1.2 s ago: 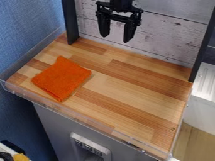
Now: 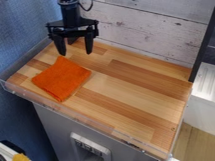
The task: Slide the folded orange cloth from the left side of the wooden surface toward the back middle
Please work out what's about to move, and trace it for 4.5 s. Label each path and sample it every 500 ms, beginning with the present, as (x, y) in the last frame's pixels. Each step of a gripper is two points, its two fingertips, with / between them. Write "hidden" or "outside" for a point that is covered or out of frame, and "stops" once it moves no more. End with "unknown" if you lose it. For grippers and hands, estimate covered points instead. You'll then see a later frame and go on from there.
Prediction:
folded orange cloth: (61, 78) (61, 78) (61, 78) (61, 78) (61, 78) (62, 78) (71, 73) (82, 68) (91, 66) (97, 66)
black robot gripper: (63, 55)/(89, 54) (60, 56)/(76, 55) (56, 56)/(63, 55) (58, 69)/(63, 69) (60, 79)/(64, 78) (61, 80)/(65, 80) (70, 76)/(74, 76) (81, 72)/(85, 72) (88, 68)/(93, 69) (92, 66)/(98, 68)

